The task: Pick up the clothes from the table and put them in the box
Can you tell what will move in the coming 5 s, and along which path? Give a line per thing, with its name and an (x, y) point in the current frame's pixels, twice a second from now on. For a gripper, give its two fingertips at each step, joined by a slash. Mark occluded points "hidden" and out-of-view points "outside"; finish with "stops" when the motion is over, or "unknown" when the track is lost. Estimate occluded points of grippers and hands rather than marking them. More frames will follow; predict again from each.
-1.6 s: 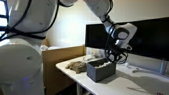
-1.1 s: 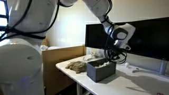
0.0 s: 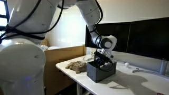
tan cloth: (77, 67) (77, 67) (77, 67) (77, 67) (77, 67) (77, 67) (77, 67) (77, 67) (78, 67) (78, 66) (82, 66)
gray fabric box: (101, 70) (106, 74) (108, 75) stops
cream cloth: (101, 68) (105, 70) (108, 71) (108, 70) stops
white and blue cloth: (108, 64) hidden (115, 65) stops
gripper: (96, 71)/(95, 71) (105, 76)/(103, 75) (112, 73)/(105, 70) (107, 57)/(99, 55) (93, 55)/(85, 54) (83, 58)/(76, 57) (80, 62)/(73, 62) (80, 68)/(73, 68) (79, 69)/(75, 69) (79, 69)/(77, 69) (81, 67)/(80, 67)

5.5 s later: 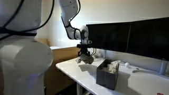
tan cloth: (85, 59) (93, 52) (102, 48) (111, 52) (113, 60) (114, 67) (115, 67) (113, 67) (110, 66) (109, 66) (109, 66)
gripper: (84, 60)/(84, 60) (90, 51)/(89, 51) (101, 48)/(100, 48) (109, 51)/(108, 51) (110, 61)/(109, 61) (112, 72)/(111, 72) (114, 76)/(113, 76) (111, 75)/(110, 75) (107, 68)/(101, 68) (106, 60)/(96, 59) (108, 54)/(99, 52)

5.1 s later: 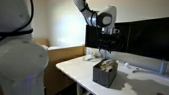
gripper: (110, 53)/(100, 51) (113, 52)/(103, 50) (115, 55)/(104, 52) (114, 59)/(104, 55) (114, 62)/(105, 58) (117, 63)/(107, 60) (114, 66)/(106, 64) (111, 62)/(108, 61) (109, 62)/(108, 62) (107, 53)/(106, 52) (106, 45)/(105, 45)

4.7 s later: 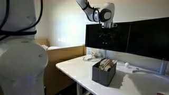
tan cloth: (106, 65) (106, 65) (106, 65) (106, 65) (106, 65) (106, 66) (106, 66) (105, 66) (105, 64) (104, 60) (97, 50)
gripper: (105, 46)/(104, 46) (110, 47)/(106, 47) (115, 54)/(107, 53) (116, 63)/(107, 62) (114, 65)/(105, 64) (113, 64)/(104, 62) (110, 66)/(103, 65) (107, 67)/(104, 66) (106, 65)/(104, 65) (105, 55)/(104, 55) (99, 42)/(98, 42)

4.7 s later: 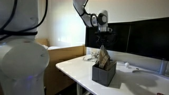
tan cloth: (104, 58) (94, 47) (84, 43) (78, 65) stops
gripper: (103, 51)/(102, 51) (95, 38)/(94, 38) (84, 34)/(83, 34) (82, 34)/(78, 34) (92, 35)/(84, 35) (102, 41)/(94, 41) (107, 51)/(99, 51) (112, 60)/(103, 59) (114, 66)/(105, 65) (113, 62)/(104, 61) (113, 61)/(105, 61)

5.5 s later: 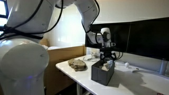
gray fabric box: (103, 72) (103, 72) (103, 72) (103, 72) (103, 72) (103, 72) (103, 72) (105, 73) stops
cream cloth: (105, 68) (105, 68) (105, 68) (104, 68) (104, 68) (105, 69) (105, 69) (107, 69) stops
white and blue cloth: (110, 64) (110, 64) (110, 64) (110, 64) (110, 64) (110, 64) (110, 64) (112, 64) (114, 64) (113, 64) (113, 65)
gripper: (113, 63)/(104, 64) (112, 64)/(104, 64) (110, 63)/(102, 63) (111, 65)/(102, 66) (110, 65)/(102, 66) (107, 66)/(103, 66) (104, 67)/(104, 67) (106, 66)/(105, 66) (112, 62)/(107, 62) (117, 64)/(108, 63) (119, 65)/(109, 64)

